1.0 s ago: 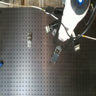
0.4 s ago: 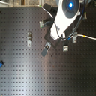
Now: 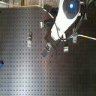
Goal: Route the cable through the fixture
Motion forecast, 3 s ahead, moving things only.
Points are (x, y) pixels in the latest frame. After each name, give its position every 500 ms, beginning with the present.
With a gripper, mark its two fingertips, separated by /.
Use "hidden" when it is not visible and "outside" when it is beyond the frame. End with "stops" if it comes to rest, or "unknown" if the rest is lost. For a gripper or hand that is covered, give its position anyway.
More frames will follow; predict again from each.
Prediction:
white cable with colored tape marks: (53, 22) (53, 22) (52, 22) (51, 22) (51, 22) (50, 21) (49, 21)
robot's right gripper: (61, 27)/(61, 26) (60, 26)/(61, 25) (58, 25)/(59, 24) (56, 25)/(56, 24) (56, 23)/(56, 22) (53, 21)/(53, 20) (51, 21)/(51, 20)

